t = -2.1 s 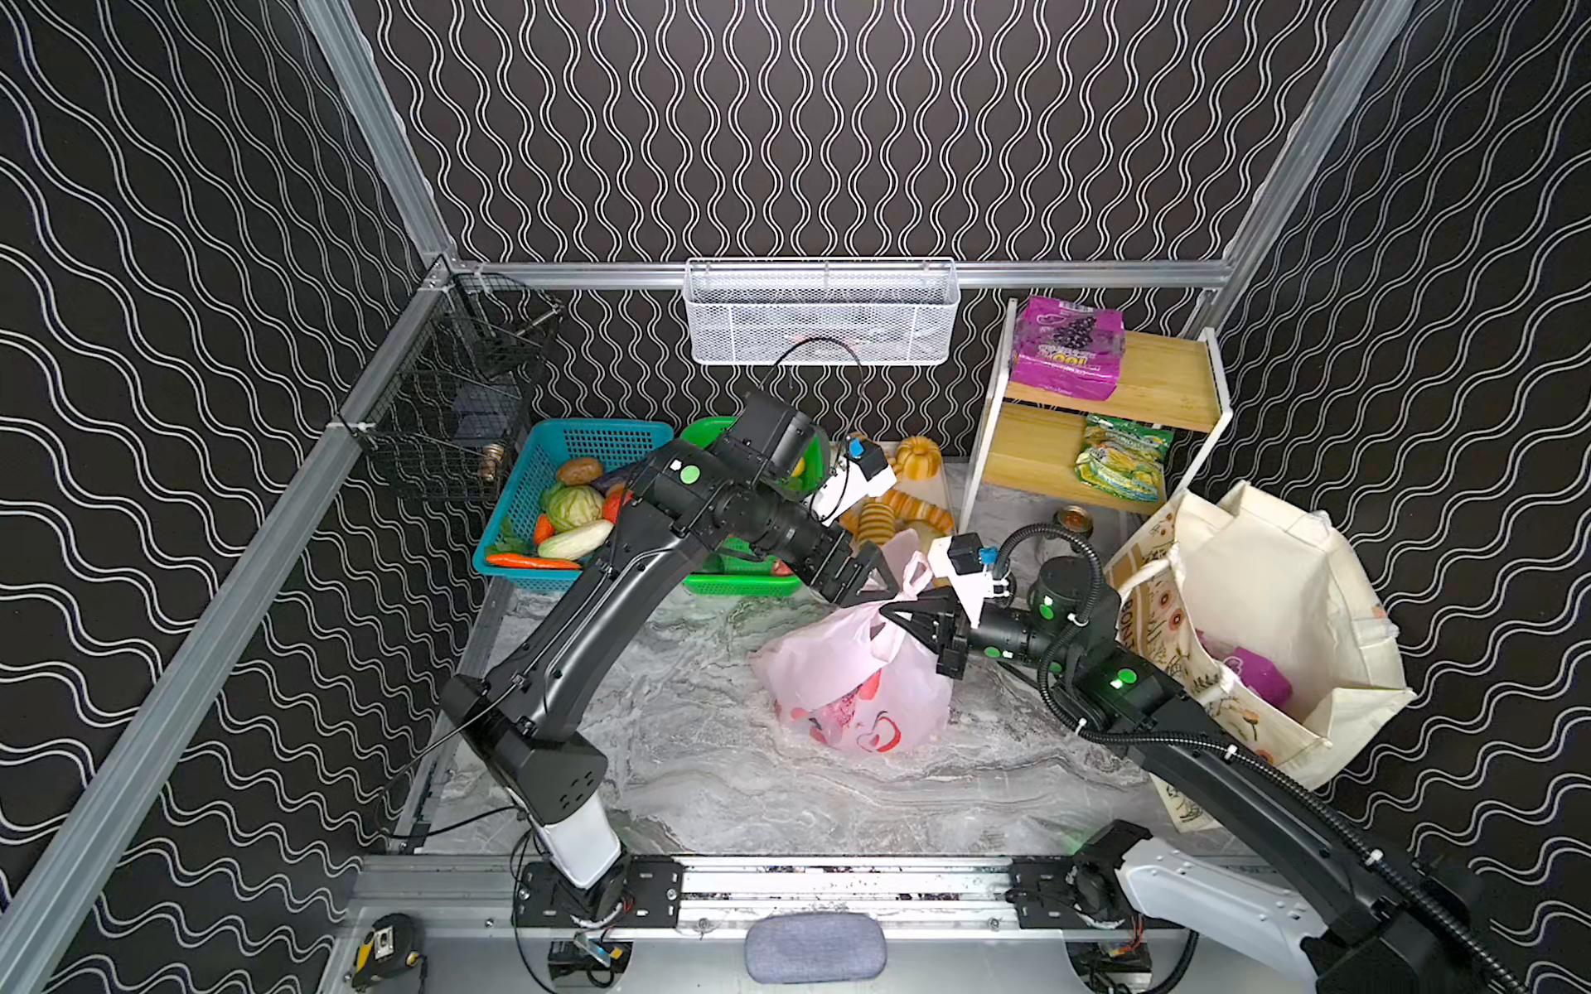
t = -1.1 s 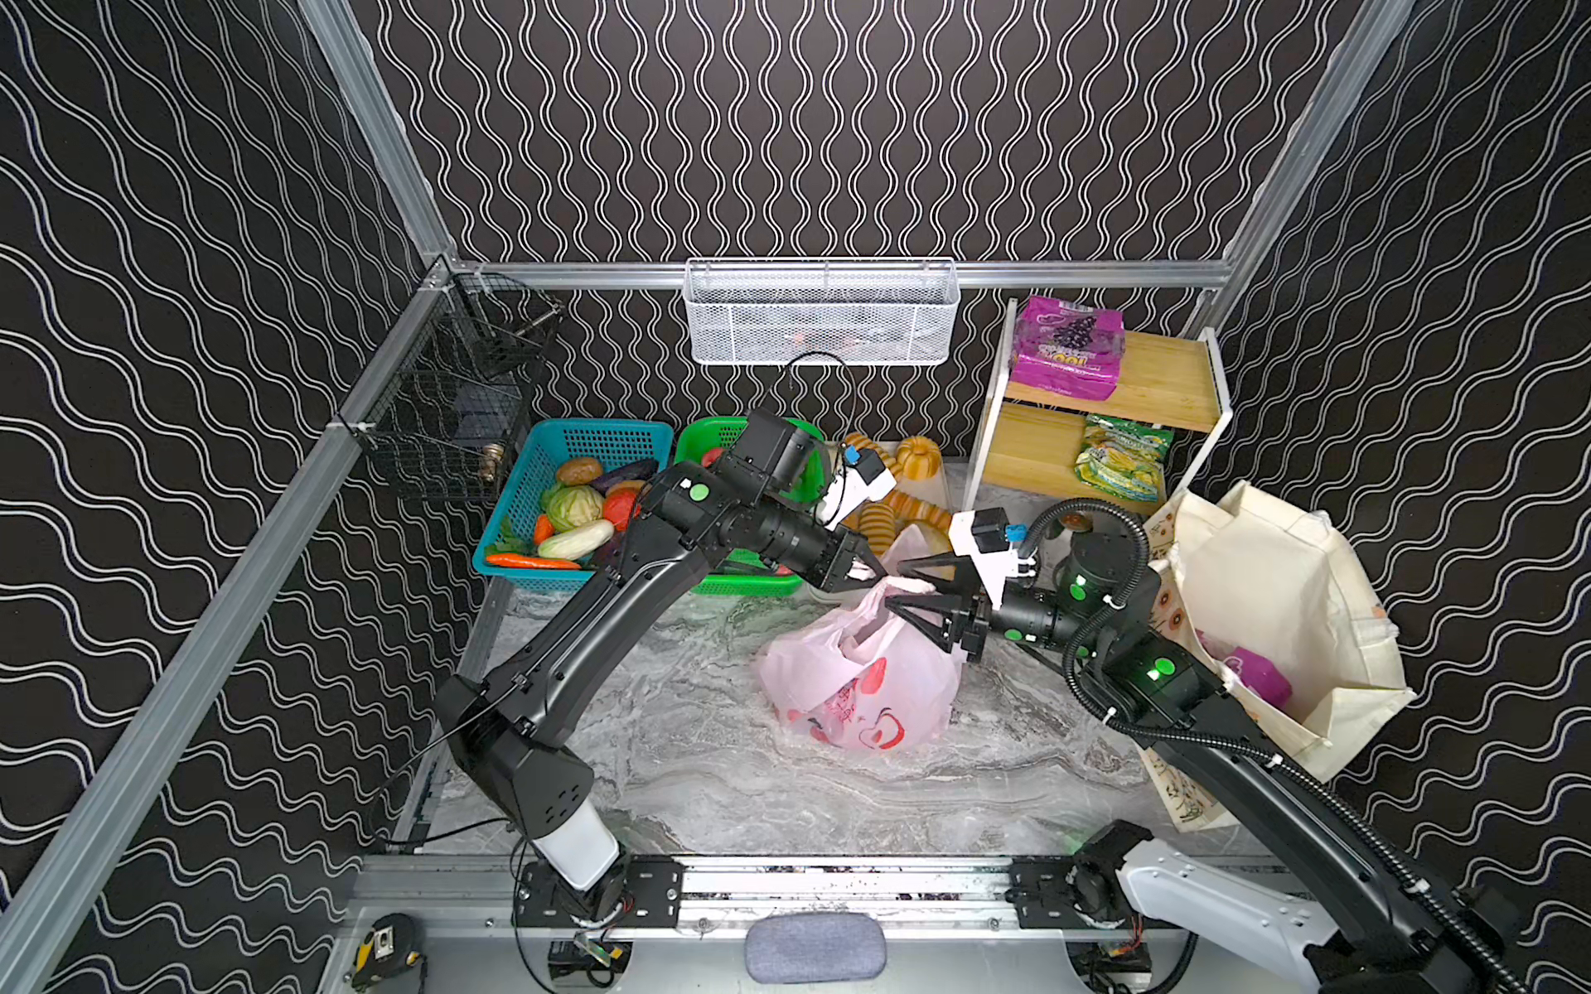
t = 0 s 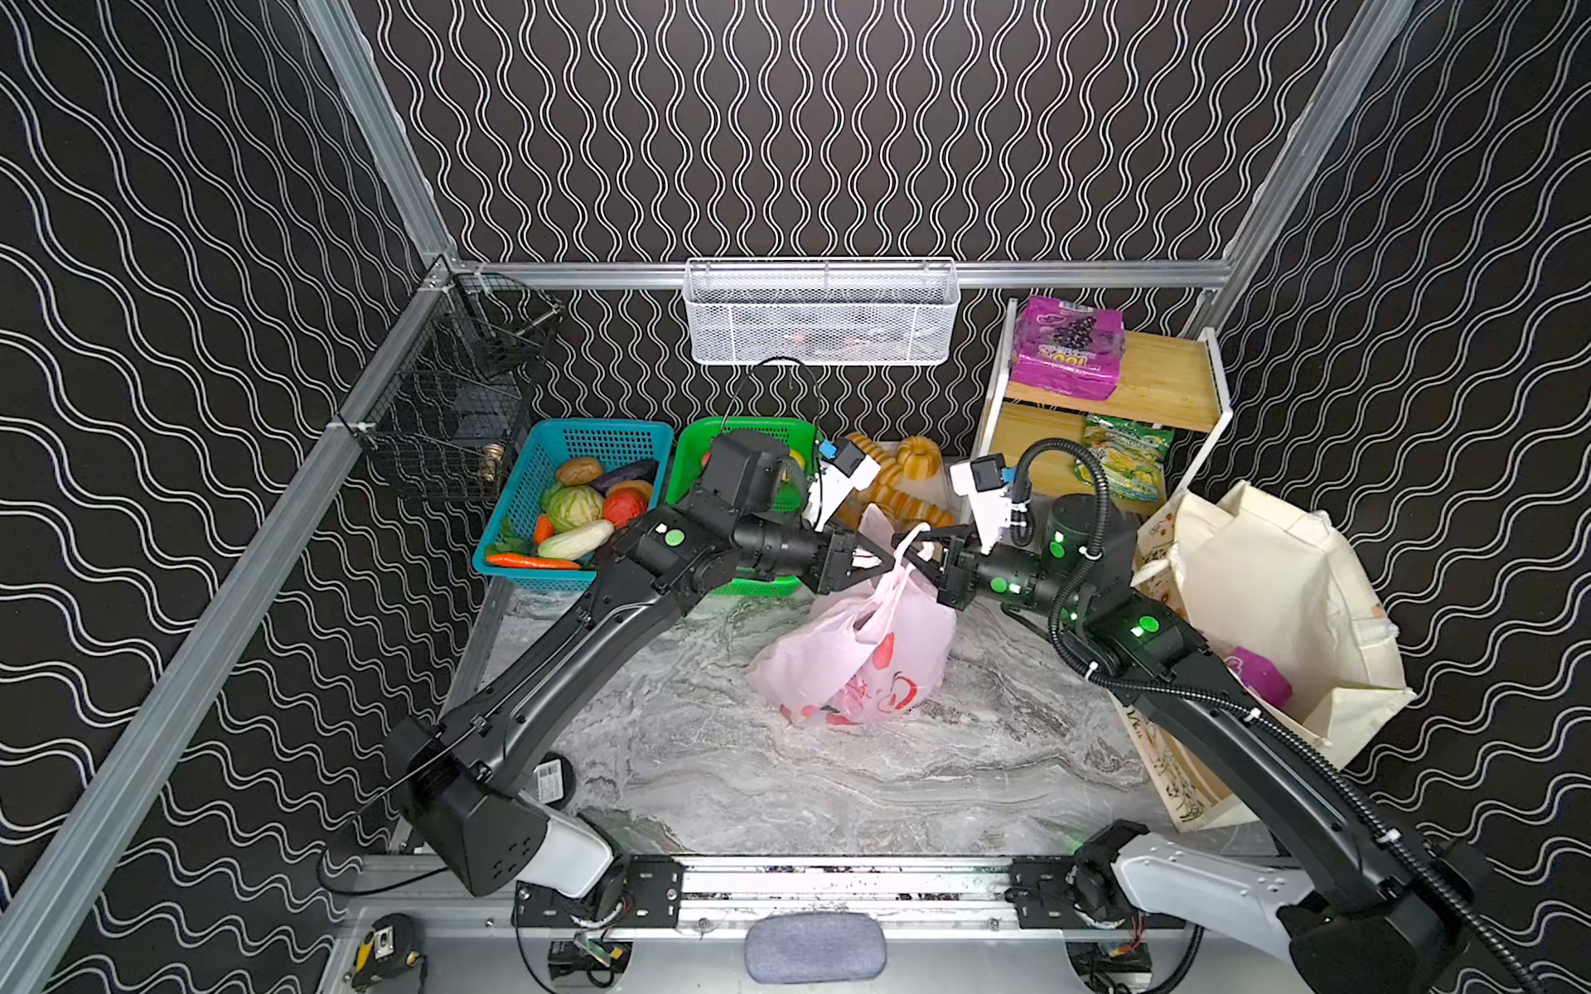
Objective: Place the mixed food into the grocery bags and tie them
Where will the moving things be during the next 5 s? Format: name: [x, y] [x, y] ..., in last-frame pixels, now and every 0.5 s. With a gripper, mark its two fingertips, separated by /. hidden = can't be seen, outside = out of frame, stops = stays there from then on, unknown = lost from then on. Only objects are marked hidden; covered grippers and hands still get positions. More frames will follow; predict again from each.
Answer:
pink plastic grocery bag: [863, 641] [870, 641] [870, 641] [870, 644] [897, 671] [873, 661] stops
robot's left gripper: [886, 559]/[892, 562] [897, 565]/[908, 572] [903, 562]/[904, 563] [904, 571]/[904, 571] [905, 588]/[905, 588] [904, 589]/[904, 589] [875, 577]/[888, 599] [881, 559]/[882, 560] [867, 577]/[867, 577] stops
robot's right gripper: [895, 539]/[895, 539] [892, 525]/[892, 525] [894, 525]/[894, 525] [910, 591]/[924, 546] [901, 606]/[901, 570] [895, 601]/[894, 596] [894, 589]/[894, 589] [892, 591]/[892, 591] [890, 596]/[890, 594] [889, 600]/[890, 589] [892, 580]/[892, 580]

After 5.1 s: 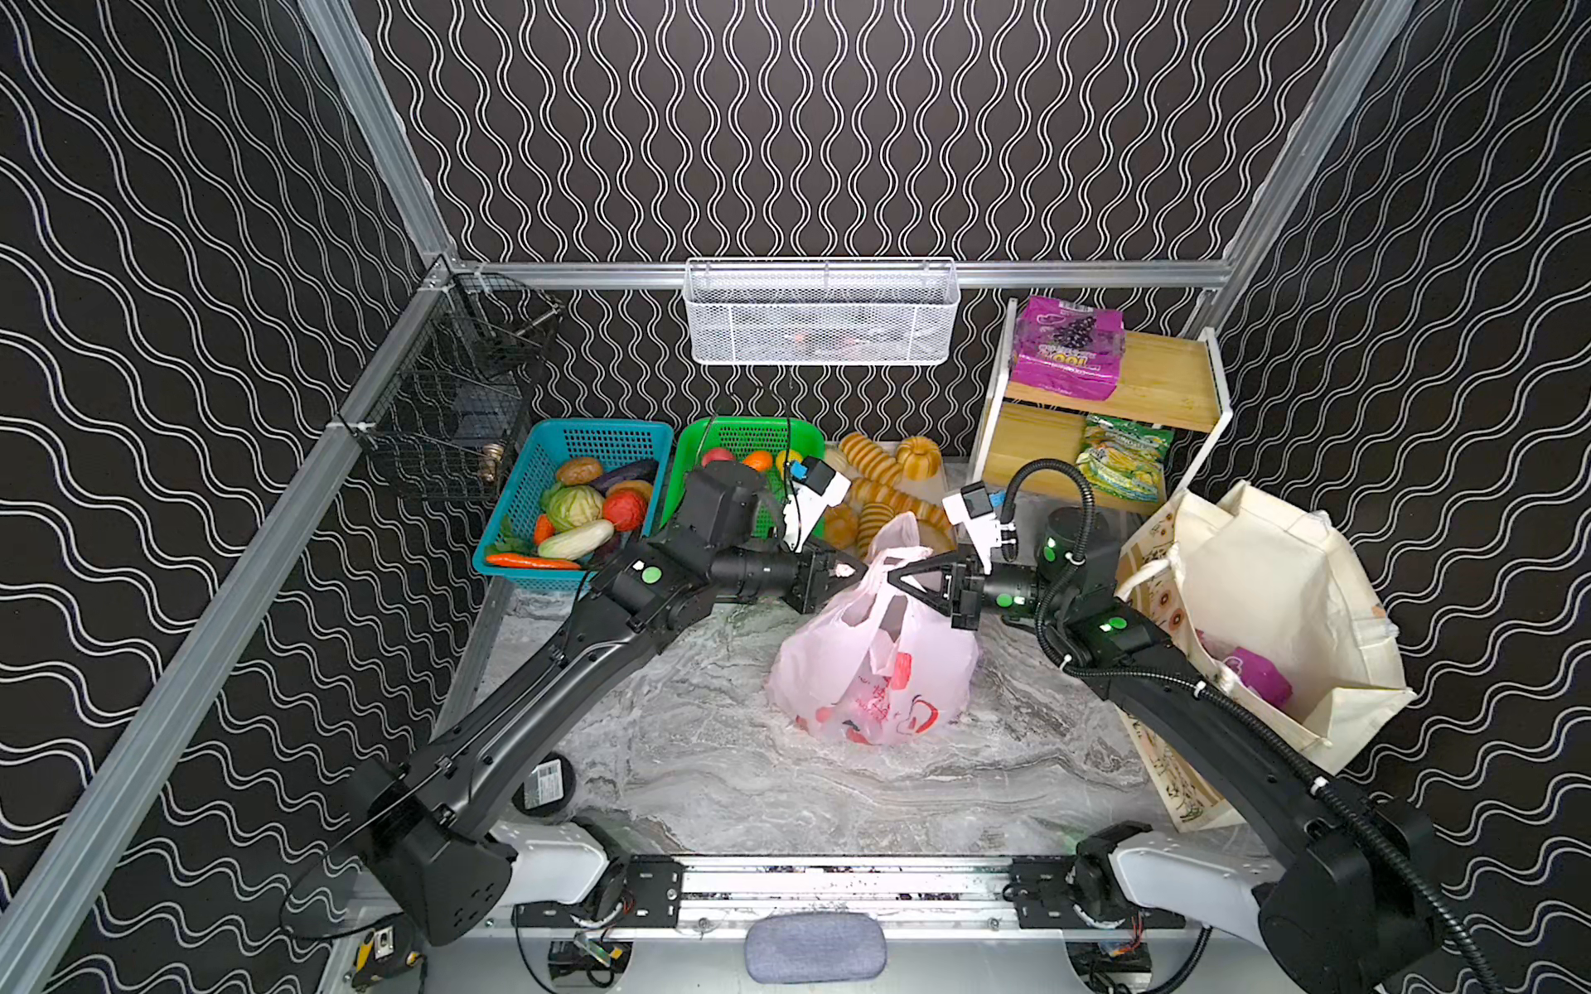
robot's left gripper: [862, 569]/[862, 569] [874, 572]/[874, 572] [875, 582]/[876, 582] [907, 593]/[907, 593] [899, 580]/[899, 580] [900, 576]/[900, 576] [908, 576]/[908, 576] [907, 576]/[907, 576] [912, 585]/[912, 585] [922, 603]/[922, 603] [930, 604]/[930, 604]
robot's right gripper: [893, 574]/[893, 574] [897, 557]/[897, 557] [895, 561]/[895, 561] [907, 555]/[915, 561] [924, 583]/[950, 566] [910, 607]/[934, 550] [899, 594]/[910, 548] [910, 581]/[911, 569] [914, 570]/[914, 570] [910, 556]/[910, 556] [897, 550]/[897, 550]

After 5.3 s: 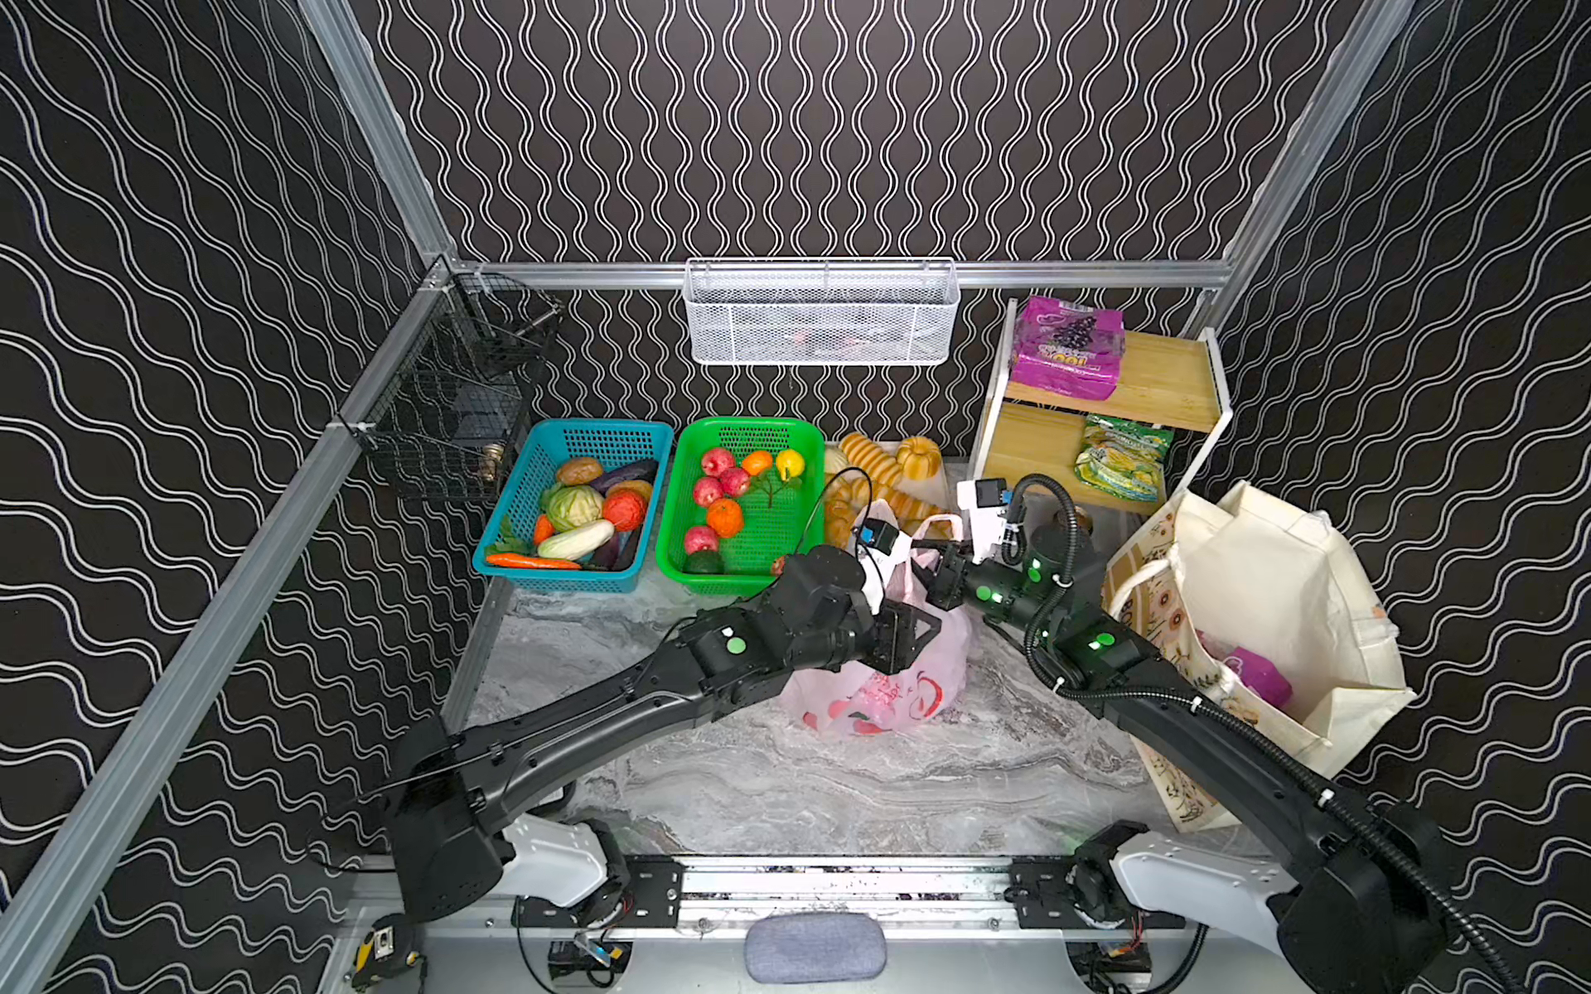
robot's left gripper: [916, 617]/[940, 626] [883, 633]/[922, 676] [845, 529]/[859, 537] [896, 560]/[910, 571] [880, 558]/[908, 572] [908, 568]/[946, 604] [906, 579]/[918, 592] [905, 580]/[905, 580] [876, 570]/[876, 570] [884, 575]/[884, 575] [888, 581]/[888, 581]
robot's right gripper: [898, 543]/[898, 543] [913, 538]/[913, 538] [906, 556]/[906, 556] [903, 559]/[903, 559] [905, 549]/[905, 549] [906, 551]/[906, 551] [902, 551]/[902, 551] [908, 555]/[908, 554] [942, 596]/[964, 563] [895, 627]/[917, 578] [889, 589]/[909, 551]

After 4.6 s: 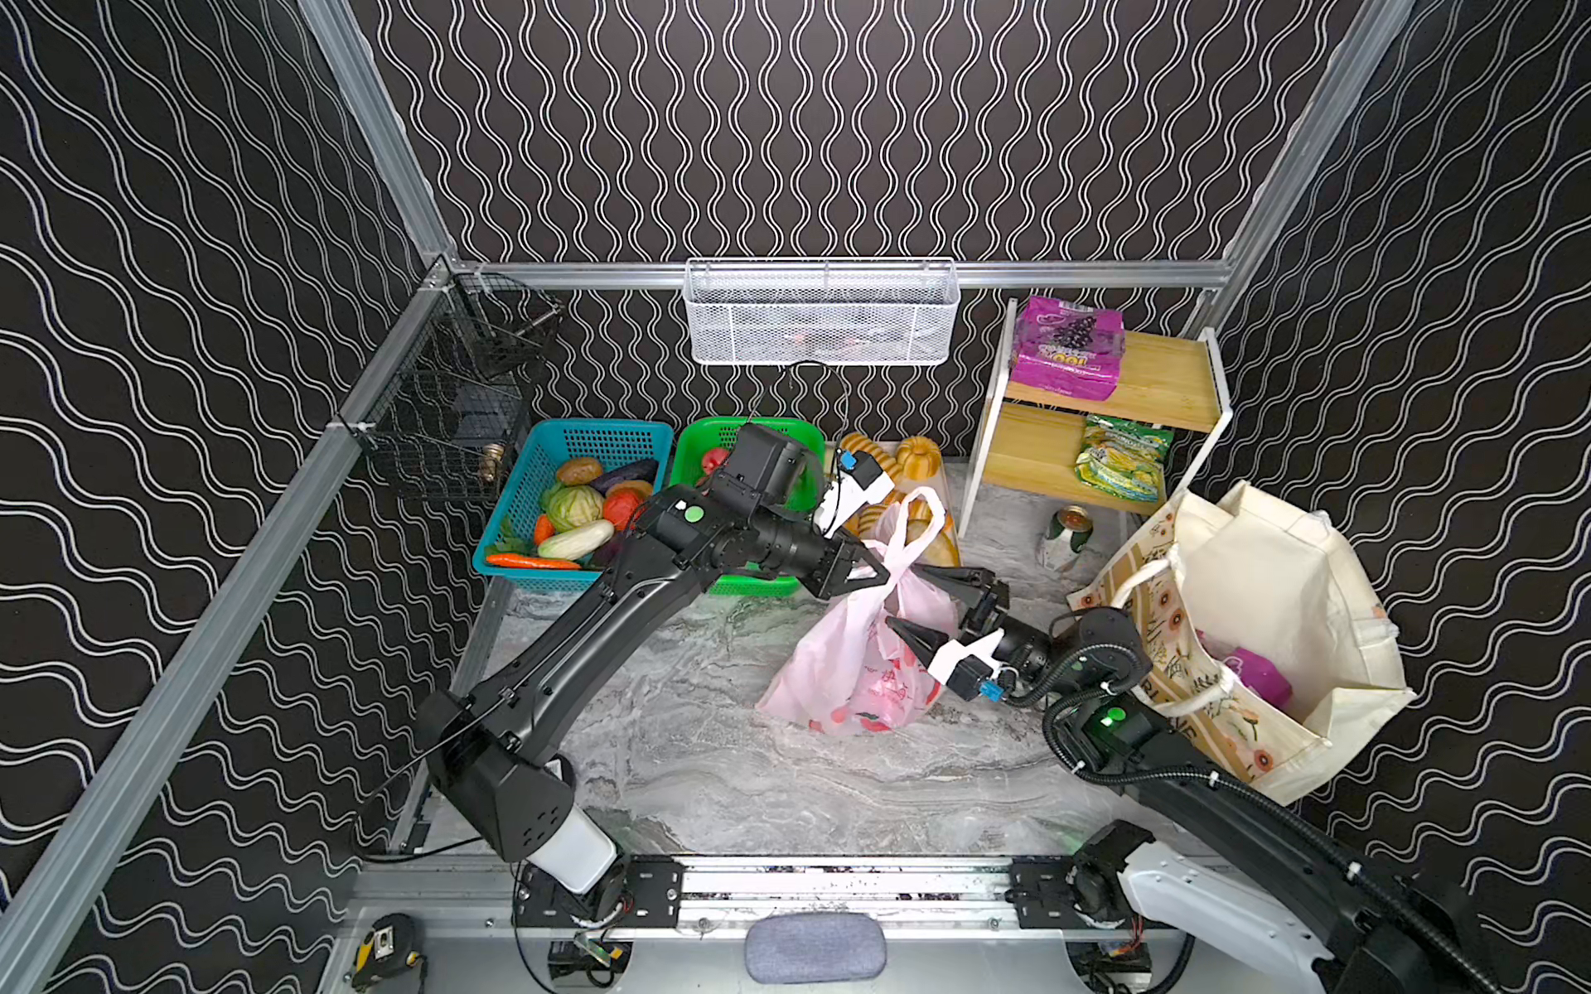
pink plastic grocery bag: [865, 644] [855, 646] [855, 663] [850, 671] [863, 668] [870, 673] [873, 673] stops
robot's right gripper: [889, 616]/[913, 570] [890, 587]/[908, 548] [887, 585]/[899, 544] [879, 592]/[886, 568] [888, 599]/[888, 599] [899, 620]/[899, 620] [918, 643]/[931, 603] [892, 623]/[932, 560] [900, 597]/[922, 564] [900, 578]/[904, 573] [885, 594]/[885, 594]

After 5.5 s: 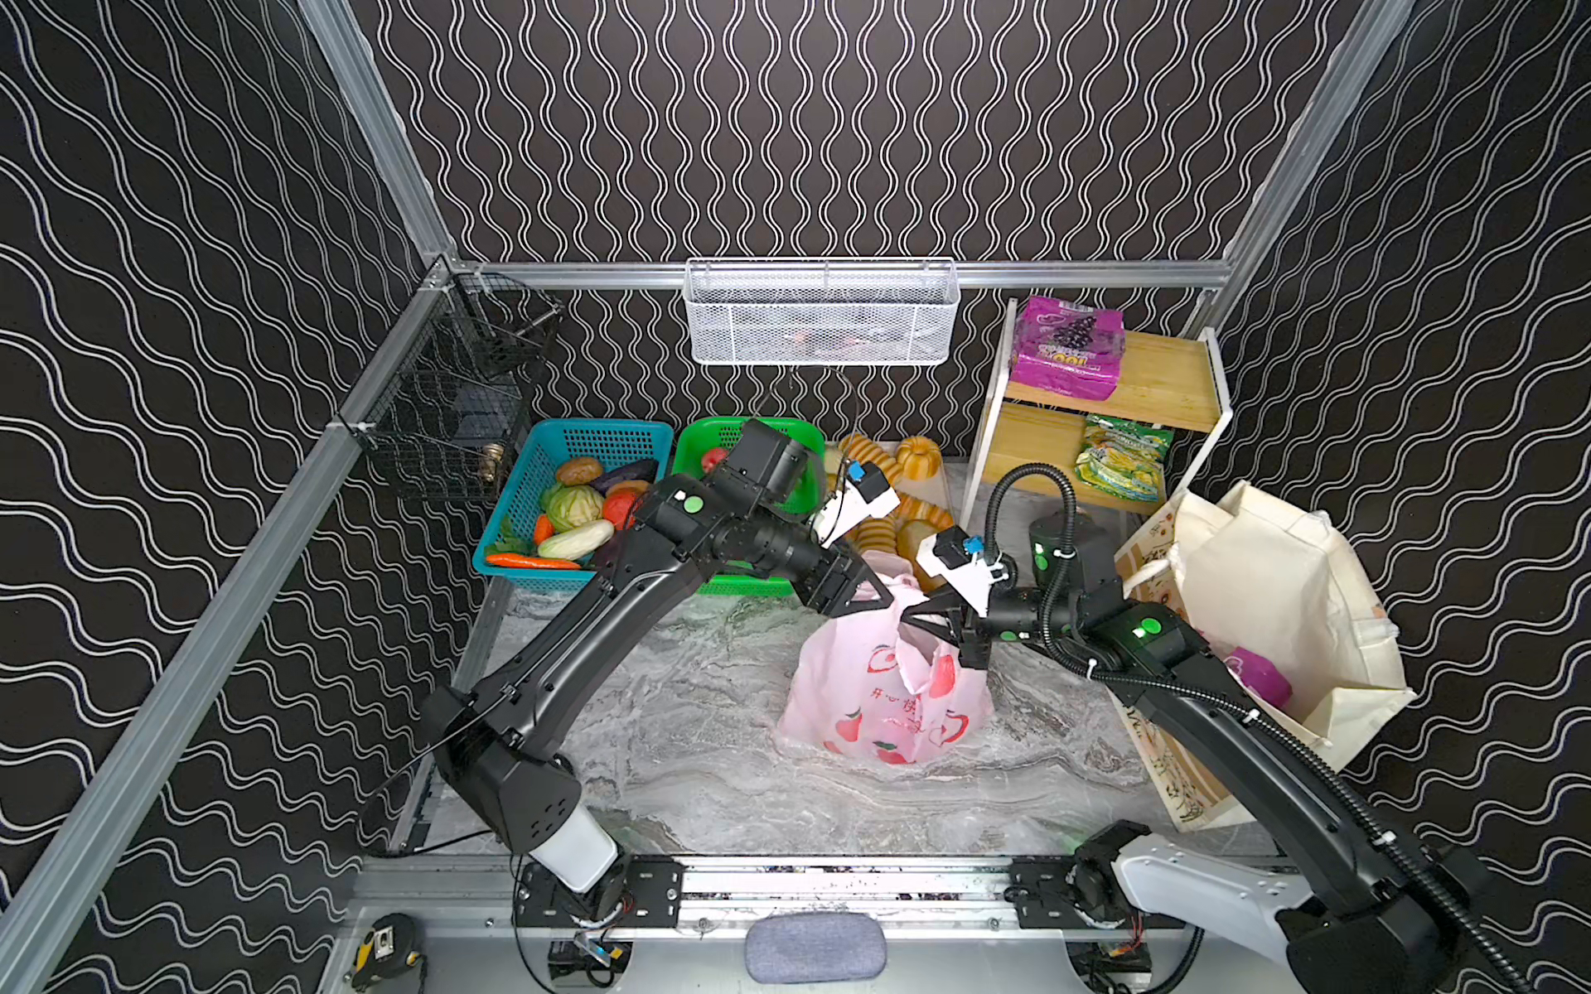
robot's left gripper: [870, 576]/[890, 601] [886, 575]/[911, 612] [896, 576]/[931, 624] [905, 597]/[906, 599] [908, 593]/[922, 634] [922, 600]/[930, 628] [907, 610]/[907, 610] [890, 590]/[891, 590] [890, 599]/[890, 599] [895, 601]/[895, 601] [879, 583]/[879, 583]
robot's right gripper: [898, 612]/[898, 612] [901, 616]/[901, 616] [903, 614]/[903, 614] [908, 623]/[908, 623] [916, 642]/[916, 642] [916, 654]/[916, 654] [929, 635]/[930, 622] [946, 612]/[952, 597] [871, 634]/[877, 619] [878, 617]/[890, 598] [882, 628]/[896, 610]

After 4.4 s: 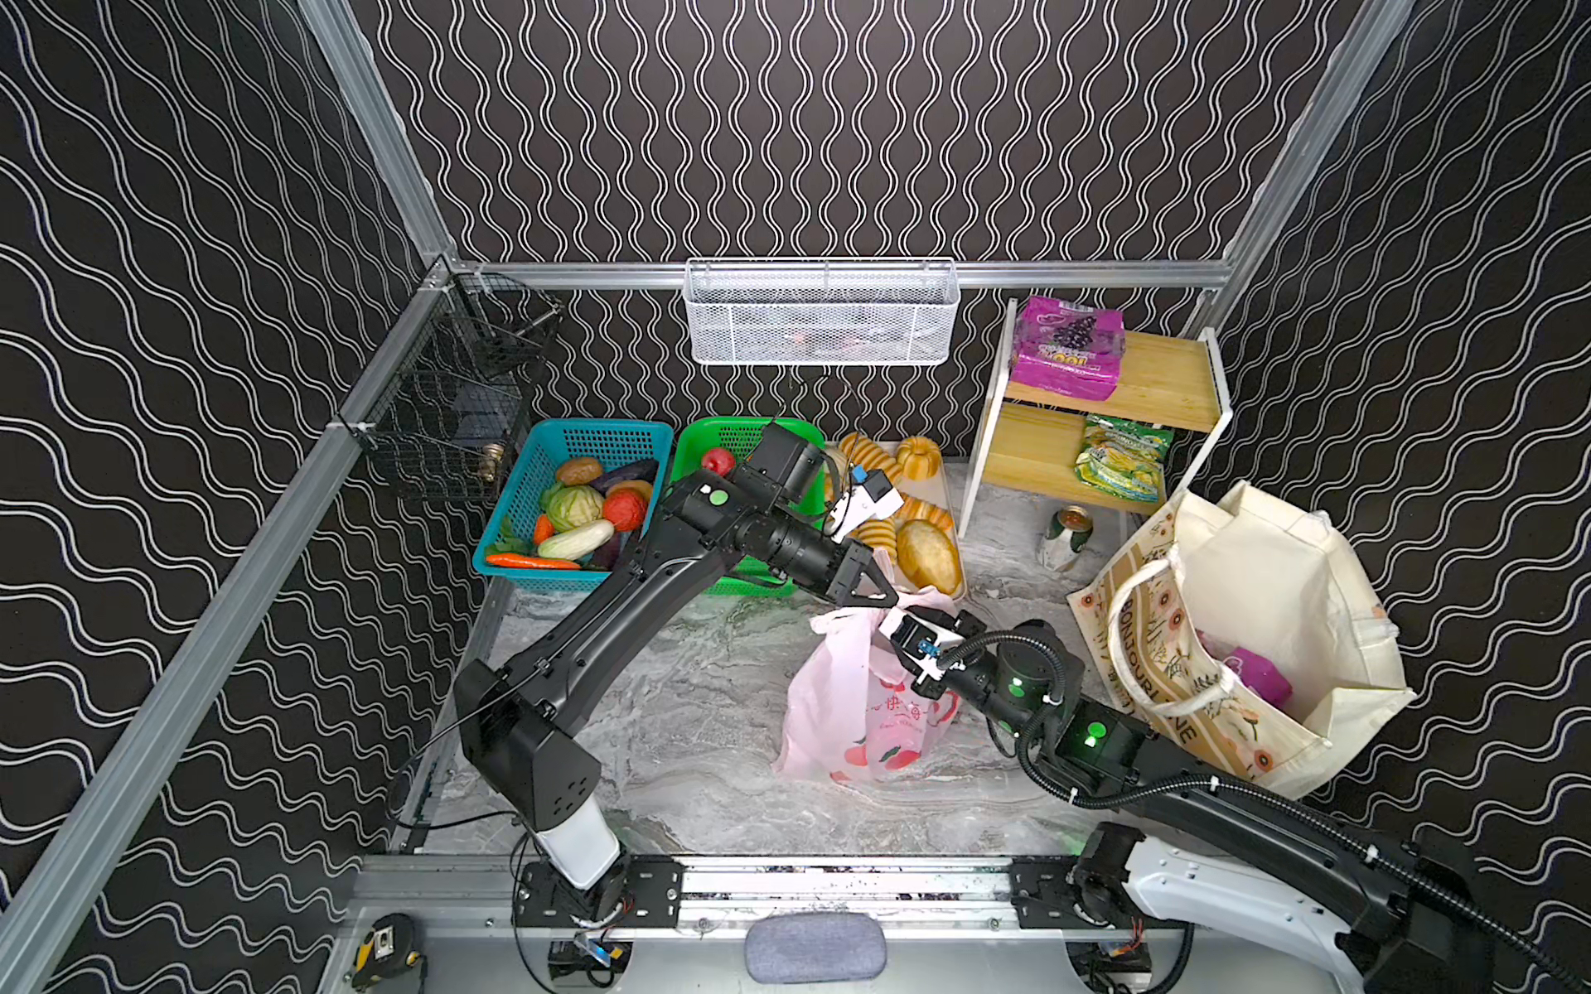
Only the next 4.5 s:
robot's left gripper: [894, 600]/[894, 600] [878, 585]/[878, 585] [882, 591]/[883, 591] [883, 598]/[883, 598] [880, 580]/[880, 580] [878, 576]/[878, 576] [879, 574]/[879, 574] [880, 572]/[880, 572] [878, 571]/[878, 571] [865, 573]/[878, 562]
robot's right gripper: [880, 619]/[892, 600] [882, 623]/[896, 605] [878, 623]/[891, 605] [872, 611]/[888, 592] [879, 621]/[891, 607] [878, 610]/[884, 610] [876, 582]/[873, 590] [863, 569]/[855, 581] [873, 581]/[873, 581] [886, 609]/[886, 609]

